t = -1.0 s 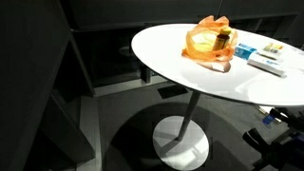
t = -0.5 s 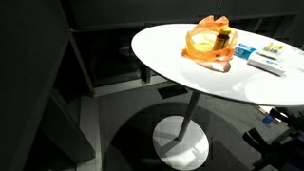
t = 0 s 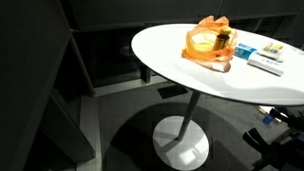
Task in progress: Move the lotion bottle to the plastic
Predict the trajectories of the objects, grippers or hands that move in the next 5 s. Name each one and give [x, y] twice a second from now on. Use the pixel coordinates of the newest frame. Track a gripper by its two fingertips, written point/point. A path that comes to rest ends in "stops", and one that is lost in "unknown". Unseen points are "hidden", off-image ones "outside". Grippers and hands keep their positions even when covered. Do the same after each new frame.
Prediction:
white lotion bottle: [266, 64] [266, 64] [266, 64] [266, 64] [267, 64] [267, 64] [267, 63] [267, 58] [269, 41] [262, 35] [260, 36]
black robot gripper: outside outside [290, 38]/[295, 31] [285, 43]/[291, 36] [277, 51]/[284, 43] [267, 60]/[275, 52] [260, 66]/[269, 59] [261, 60]/[267, 55] [262, 44]/[267, 39] [256, 38]/[261, 34] [254, 39]/[259, 34]

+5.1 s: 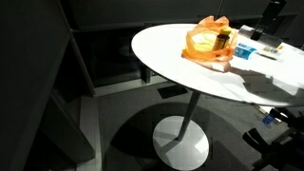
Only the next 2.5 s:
white lotion bottle: [260, 37] [244, 40] [229, 42] [219, 43] [212, 52] [212, 52]
black robot gripper: [254, 39]/[259, 35] [239, 43]/[245, 38] [225, 45]/[231, 39] [216, 42]/[224, 35] [213, 41]/[224, 31] [220, 40]/[230, 33]

